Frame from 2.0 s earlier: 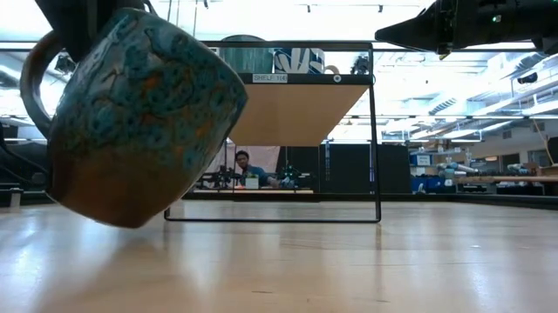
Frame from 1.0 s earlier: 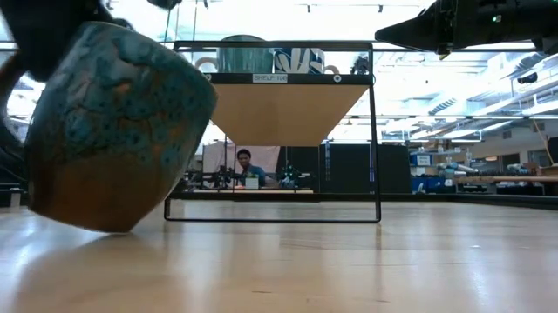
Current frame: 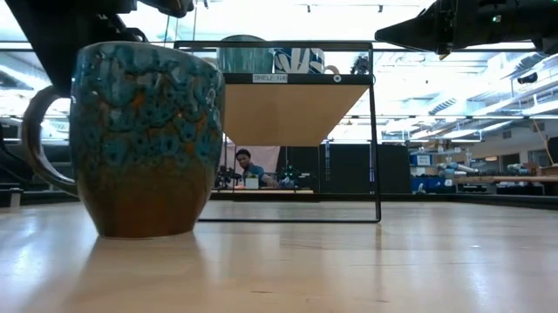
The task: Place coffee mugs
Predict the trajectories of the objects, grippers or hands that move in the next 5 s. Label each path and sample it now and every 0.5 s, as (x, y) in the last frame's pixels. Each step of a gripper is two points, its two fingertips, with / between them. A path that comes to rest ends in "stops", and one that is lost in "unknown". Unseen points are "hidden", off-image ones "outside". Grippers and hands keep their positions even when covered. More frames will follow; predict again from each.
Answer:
teal and brown mug: (142, 138) (148, 139) (152, 139) (168, 141) (191, 112) (228, 60) (248, 27) (252, 15) (256, 2) (241, 17) (239, 29)
robot's left gripper: (96, 109)/(78, 97) (92, 123)/(74, 114) (102, 128)/(84, 120) (115, 126)/(107, 122) (130, 112)/(122, 109) (170, 61)/(164, 55) outside outside outside (204, 6)/(202, 2) (203, 28)/(200, 23)

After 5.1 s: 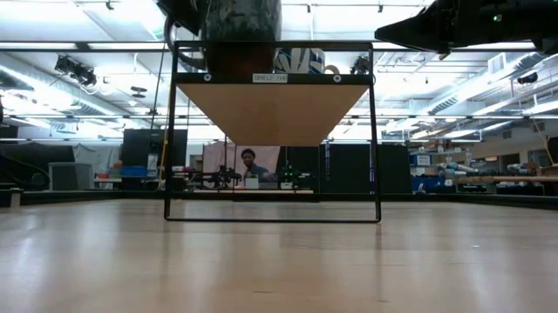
teal and brown mug: (239, 31) (239, 33) (239, 33) (239, 33) (239, 33) (239, 33) (239, 33) (241, 33) (249, 35) stops
purple and white mug: hidden hidden hidden hidden hidden hidden hidden (23, 106) (118, 114) (144, 129) (169, 143)
wooden shelf with black metal frame: (273, 123) (273, 123) (273, 123) (273, 123) (273, 123) (273, 123) (273, 123) (275, 124) (284, 124) stops
robot's left gripper: (203, 32)/(201, 28) (205, 41)/(201, 34) (204, 36)/(198, 22) (135, 1)/outside outside outside outside (2, 122)/outside (132, 126)/(134, 124) (159, 120)/(166, 112) (156, 123)/(170, 101)

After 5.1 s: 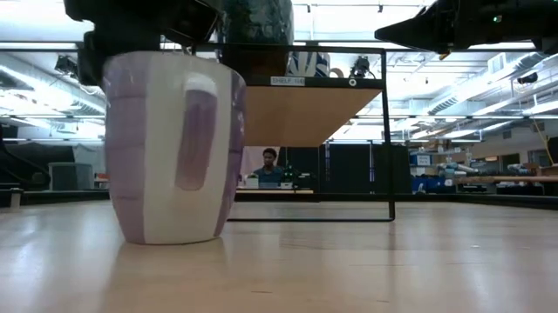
purple and white mug: (174, 146) (176, 148) (176, 149) (176, 149) (176, 149) (176, 149) (176, 149) (176, 149) (175, 150) (161, 148) (101, 141)
robot's left gripper: (148, 124)/(161, 99) (130, 94)/(131, 69) (146, 26)/(128, 6) (132, 8)/outside (116, 33)/(99, 21) (121, 21)/(107, 3) (118, 22)/(105, 1) (115, 22)/(101, 1) stops
robot's right gripper: (375, 34)/(373, 35) (376, 29)/(374, 31) outside outside outside outside (166, 14)/(217, 57) (174, 48)/(226, 88) (112, 77)/(174, 119) (70, 103)/(137, 140) (62, 108)/(131, 152)

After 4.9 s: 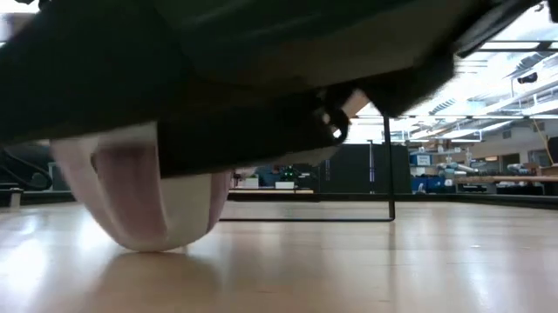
purple and white mug: (131, 143) (20, 135) (16, 142) (16, 144) (17, 143) (17, 144) (16, 144) (16, 144) (20, 145) (41, 147) (48, 136)
robot's left gripper: (113, 21)/outside (104, 33)/(88, 11) (12, 109)/outside (17, 108)/outside (5, 120)/outside outside (0, 118)/outside (27, 121)/outside (23, 135)/outside (24, 132)/outside (27, 106)/outside
robot's right gripper: (40, 94)/(119, 147) (113, 103)/(157, 132) (154, 76)/(186, 100) outside outside outside outside outside (1, 81)/(72, 65) (25, 88)/(66, 81) (47, 85)/(68, 82)

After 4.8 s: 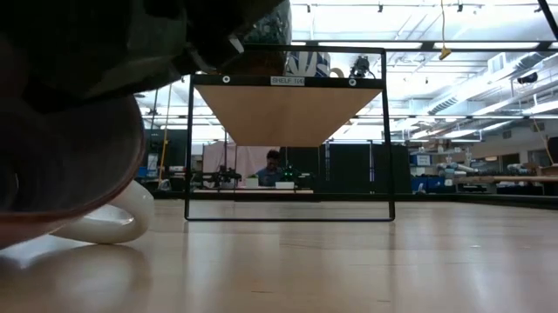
purple and white mug: (48, 143) (48, 122) (87, 130) (282, 115) (367, 72) (379, 12) (361, 0) (344, 10) (338, 24) (337, 37) (335, 39)
robot's left gripper: (24, 118)/outside (5, 79)/outside outside outside outside outside outside outside (25, 110)/outside (49, 114)/outside (56, 113)/(5, 92)
robot's right gripper: (53, 99)/(77, 93) (90, 64)/(100, 66) (147, 92)/(154, 95) (265, 102)/(267, 104) (370, 38)/(367, 43) outside outside (338, 8)/(337, 11) (329, 25)/(328, 28) (326, 45)/(325, 47) (321, 50)/(319, 54)

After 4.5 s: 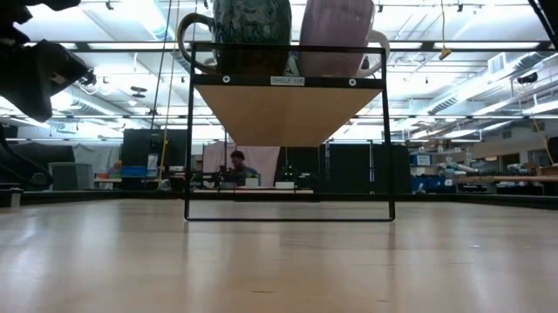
robot's left gripper: (49, 114)/outside (56, 113)/(5, 92) (63, 111)/(13, 92) (74, 109)/(31, 92) (90, 33)/(48, 3) outside (109, 19)/outside outside outside stops
robot's right gripper: (326, 45)/(325, 47) (321, 50)/(319, 54) (313, 44)/(311, 52) (315, 26)/(313, 33) outside/(351, 8) (379, 5)/(376, 19) (397, 26)/(394, 37) (409, 48)/(406, 58) stops

